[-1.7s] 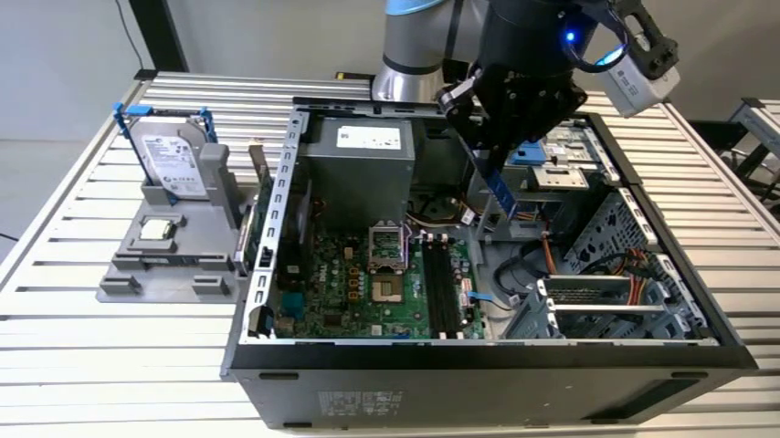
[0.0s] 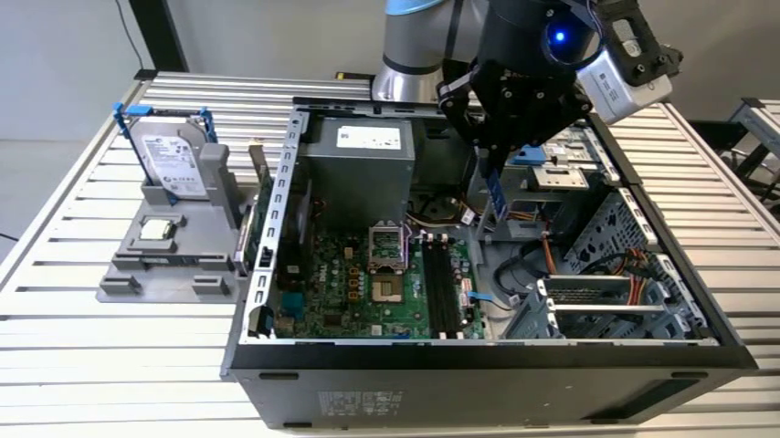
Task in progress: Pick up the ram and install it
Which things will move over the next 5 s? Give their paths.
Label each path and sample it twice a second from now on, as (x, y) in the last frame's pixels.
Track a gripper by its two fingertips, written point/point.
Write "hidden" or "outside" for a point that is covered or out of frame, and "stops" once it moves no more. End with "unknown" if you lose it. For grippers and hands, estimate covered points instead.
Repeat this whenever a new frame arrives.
blue RAM stick: (492, 185) (493, 188) (494, 191) (494, 194) (495, 197) (494, 199) (494, 200) (494, 200) (493, 200) (492, 203) (490, 207)
gripper: (489, 172)/(489, 172) (489, 172)/(489, 172) (495, 175)/(495, 175) (494, 181)/(494, 181) (493, 187)/(493, 187) (492, 189)/(492, 189) (492, 190)/(492, 190) (492, 191)/(492, 191) stops

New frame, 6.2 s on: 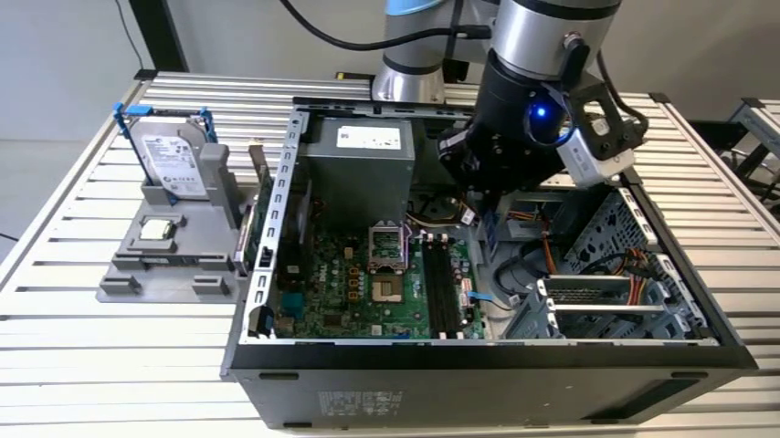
blue RAM stick: (486, 218) (484, 222) (481, 228) (478, 234) (473, 240) (469, 246) (468, 248) (468, 251) (467, 254) (465, 260) (463, 265)
gripper: (484, 210)/(484, 210) (483, 215)/(483, 215) (481, 220)/(481, 220) (477, 225)/(477, 225) (472, 230)/(472, 230) (469, 235)/(469, 235) (467, 239)/(467, 239) (467, 240)/(467, 240) (466, 245)/(466, 245) (463, 250)/(463, 250) (463, 256)/(463, 256)

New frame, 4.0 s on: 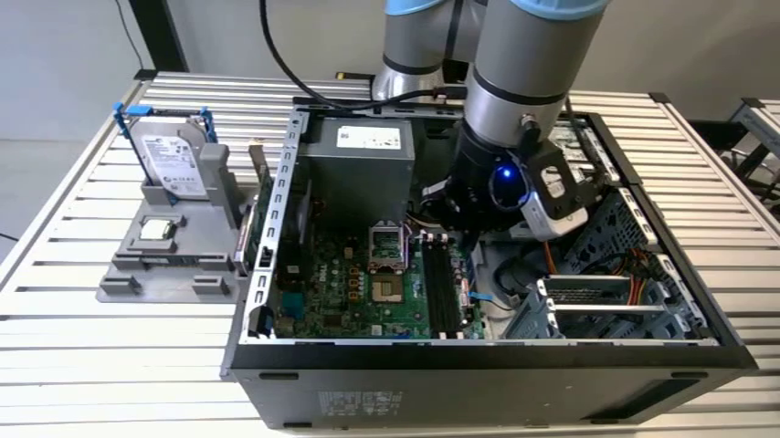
blue RAM stick: (467, 254) (465, 260) (463, 265) (461, 270) (460, 274) (460, 276) (460, 279) (460, 281) stops
gripper: (466, 245)/(466, 245) (463, 250)/(463, 250) (463, 256)/(463, 256) (462, 263)/(462, 263) (462, 267)/(462, 267) (461, 271)/(461, 271) (460, 273)/(460, 273) (460, 275)/(460, 275) stops

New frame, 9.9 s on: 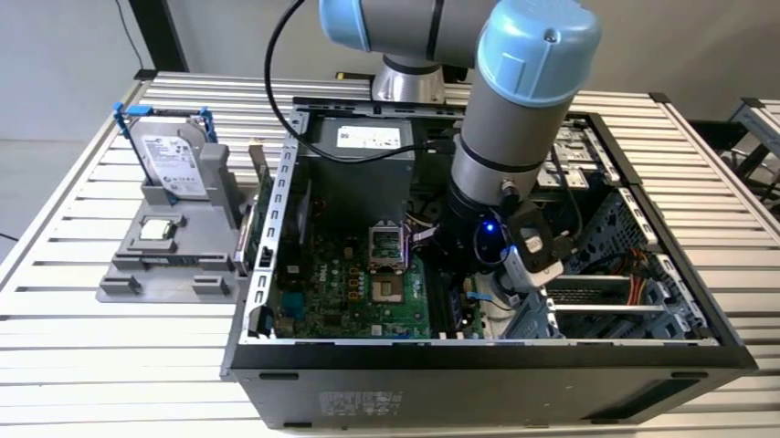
gripper: (454, 285)/(454, 285) (489, 280)/(422, 279) (491, 276)/(423, 274) (496, 265)/(426, 263) (495, 264)/(429, 262) (460, 268)/(460, 268) stops

